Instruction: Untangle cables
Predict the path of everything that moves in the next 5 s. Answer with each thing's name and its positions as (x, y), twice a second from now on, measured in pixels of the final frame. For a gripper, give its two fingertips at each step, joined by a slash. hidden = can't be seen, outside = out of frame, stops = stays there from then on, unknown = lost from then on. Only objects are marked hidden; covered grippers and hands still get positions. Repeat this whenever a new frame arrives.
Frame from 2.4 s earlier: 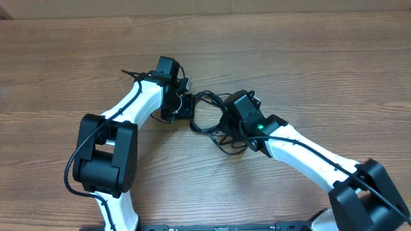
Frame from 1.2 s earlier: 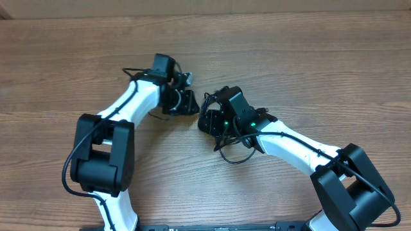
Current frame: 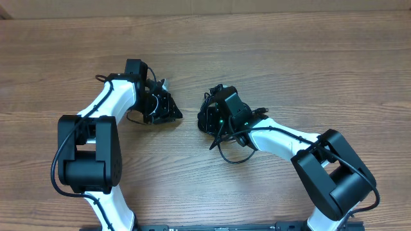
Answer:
robot's left gripper: (176, 119)/(182, 116) (176, 120)/(185, 115) (182, 118)/(189, 112) (193, 115)/(198, 110) (167, 124)/(174, 121) (166, 124)/(173, 121) (170, 123)/(176, 121) (172, 124)/(178, 121) (181, 124)/(188, 120) (189, 118)/(196, 114) (196, 115)/(197, 114)
robot's right gripper: (201, 116)/(206, 116) (203, 116)/(203, 116) (204, 107)/(204, 107) (203, 105)/(203, 105) (199, 110)/(203, 111) (199, 114)/(202, 114) (196, 115)/(198, 115) (198, 118)/(198, 118) (196, 111)/(196, 111) (200, 108)/(200, 108) (201, 108)/(201, 108)

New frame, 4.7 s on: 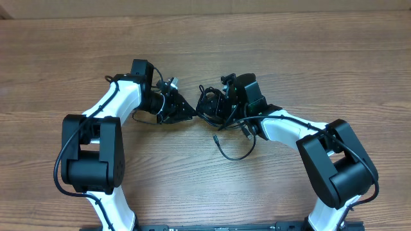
tangled black cable bundle: (226, 117) (227, 119) (228, 118) (229, 117) (229, 118) (225, 127) (218, 136) stops
robot's left gripper: (193, 117)/(197, 114) (195, 116)/(197, 114) (201, 120)/(206, 116) (203, 118)/(209, 114) (207, 117)/(208, 116) (202, 123)/(202, 123) (190, 124)/(190, 124) (183, 118)/(185, 116) (185, 129)/(192, 126) (192, 137)/(202, 134) (192, 135)/(199, 133)
robot's right gripper: (200, 107)/(200, 107) (203, 109)/(203, 109) (204, 108)/(204, 108) (206, 106)/(206, 106) (207, 106)/(207, 106) (206, 111)/(206, 111) (208, 116)/(208, 116) (214, 115)/(216, 115) (219, 121)/(223, 123) (236, 120)/(247, 121) (237, 126)/(248, 126)

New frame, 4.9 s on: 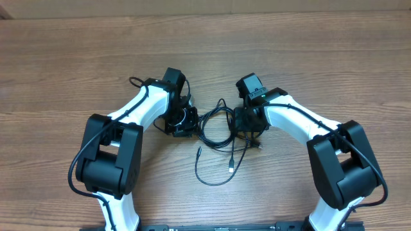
tangled black cable bundle: (221, 137) (223, 136) (226, 133) (227, 129) (229, 128) (225, 131) (217, 134) (218, 132) stops
robot's left gripper: (192, 136)/(199, 134) (199, 133)/(199, 133) (186, 110)/(186, 110) (166, 121)/(171, 115) (198, 121)/(207, 117) (202, 122)/(202, 121) (197, 121)/(197, 121) (200, 122)/(200, 122) (197, 108)/(197, 108) (165, 98)/(165, 98) (175, 116)/(181, 113)
robot's right gripper: (237, 126)/(248, 126) (241, 125)/(252, 124) (243, 122)/(254, 121) (250, 116)/(263, 115) (238, 114)/(252, 113) (237, 113)/(251, 111) (232, 115)/(246, 113) (244, 119)/(245, 119) (243, 119)/(243, 119) (246, 118)/(246, 118) (236, 112)/(244, 111)

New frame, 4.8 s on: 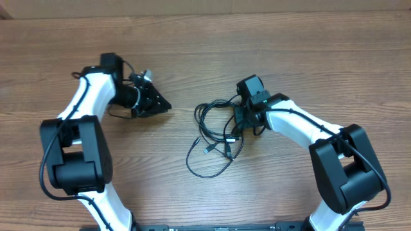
tangled black cable bundle: (218, 130) (217, 130) (217, 130) (217, 130) (217, 131) (218, 131) (220, 131) (223, 132) (224, 132) stops
robot's left gripper: (168, 110)/(171, 107) (188, 118)/(197, 116) (186, 118)/(196, 117) (184, 120)/(192, 119) (182, 125)/(191, 124) (182, 124)/(193, 123) (193, 124)/(205, 124) (200, 124)/(212, 125) (198, 119)/(210, 119) (195, 120)/(207, 120) (190, 121)/(203, 121)
robot's right gripper: (243, 118)/(244, 118) (235, 121)/(250, 120) (225, 128)/(237, 130) (219, 135)/(221, 136) (227, 125)/(227, 125) (237, 122)/(244, 125) (229, 130)/(235, 132) (225, 131)/(230, 133) (227, 133)/(227, 133) (240, 126)/(240, 126) (254, 135)/(254, 135)

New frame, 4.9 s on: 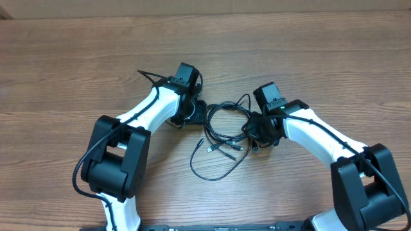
robot's left gripper: (191, 121)/(205, 120) (186, 124)/(198, 125) (196, 116)/(212, 117) (199, 121)/(214, 120) (201, 121)/(212, 121) (200, 120)/(210, 120) (200, 122)/(211, 122) (191, 131)/(191, 131) (193, 127)/(196, 127) (206, 115)/(214, 115) (206, 115)/(216, 115)
robot's right gripper: (253, 135)/(253, 135) (254, 137)/(254, 137) (258, 135)/(258, 135) (249, 131)/(265, 137) (249, 124)/(271, 132) (248, 120)/(271, 128) (252, 123)/(277, 131) (244, 117)/(267, 128) (243, 117)/(264, 127) (250, 116)/(270, 125) (250, 112)/(269, 121)

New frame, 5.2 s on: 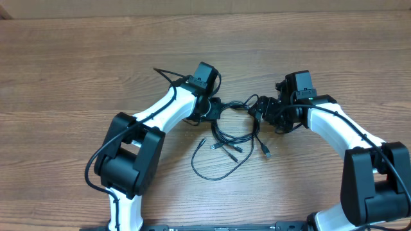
tangled black cable bundle: (232, 132) (214, 133) (217, 128) (219, 122) (220, 117) (221, 115) (231, 112) (237, 110) (237, 109) (231, 116) (231, 116)
robot's left gripper: (209, 116)/(214, 116) (194, 119)/(194, 119) (204, 106)/(204, 105) (220, 94)/(220, 94) (220, 92)/(220, 91) (221, 90)/(221, 90) (216, 90)/(216, 90) (186, 101)/(186, 101) (187, 112)/(191, 111) (196, 98)/(206, 96) (210, 102)/(220, 101)
robot's right gripper: (251, 112)/(269, 121) (253, 113)/(262, 117) (241, 112)/(254, 117) (233, 111)/(253, 112) (222, 96)/(246, 97) (217, 98)/(234, 92) (256, 98)/(271, 98) (279, 99)/(294, 100) (251, 110)/(265, 110) (239, 119)/(254, 120) (239, 119)/(254, 120)

